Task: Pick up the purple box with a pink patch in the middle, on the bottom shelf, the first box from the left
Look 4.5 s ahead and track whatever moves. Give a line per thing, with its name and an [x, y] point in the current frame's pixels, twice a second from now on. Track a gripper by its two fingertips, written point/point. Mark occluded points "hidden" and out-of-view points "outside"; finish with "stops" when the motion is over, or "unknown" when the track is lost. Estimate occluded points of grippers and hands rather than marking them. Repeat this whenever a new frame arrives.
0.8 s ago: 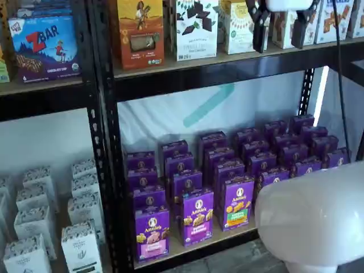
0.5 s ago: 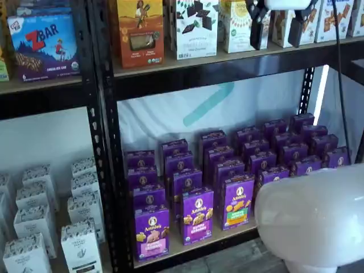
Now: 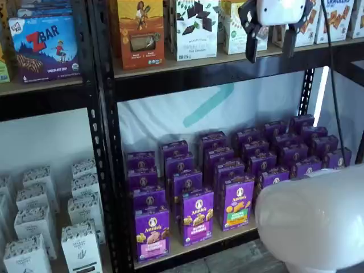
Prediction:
white gripper with black fingers: [252, 62]/[289, 57] [243, 83]/[279, 77] [234, 112]/[268, 106] [225, 141]/[257, 135] [217, 166]/[248, 160] [210, 182]/[240, 176] [202, 193]/[232, 187] [196, 198]/[224, 192] [191, 201]/[218, 196] [185, 204]/[212, 199]

